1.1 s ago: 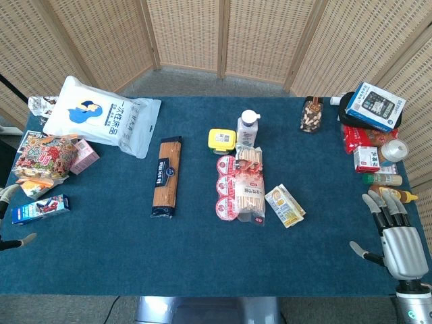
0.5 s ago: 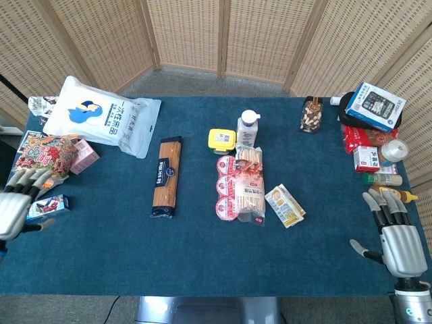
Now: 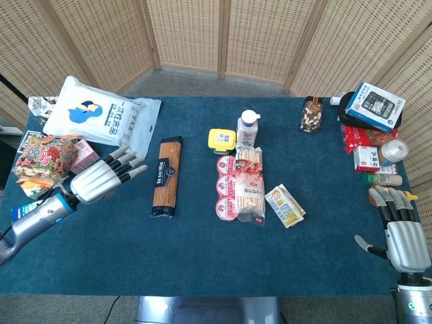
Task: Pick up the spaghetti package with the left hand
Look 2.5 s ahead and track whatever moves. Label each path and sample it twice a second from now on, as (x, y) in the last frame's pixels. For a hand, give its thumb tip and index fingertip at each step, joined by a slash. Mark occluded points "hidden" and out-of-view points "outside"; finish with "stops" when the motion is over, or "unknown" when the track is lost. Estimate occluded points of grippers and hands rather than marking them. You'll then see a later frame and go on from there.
left robot hand: (113, 194)/(146, 167) (146, 191)/(173, 177) (155, 197)/(185, 187) (160, 198)/(186, 193) (160, 196)/(183, 188) (153, 191)/(175, 178)
right robot hand: (356, 237)/(371, 190) (357, 234)/(374, 187) (363, 233)/(382, 185) (366, 232)/(387, 185) (365, 234)/(386, 186) (362, 236)/(381, 188)

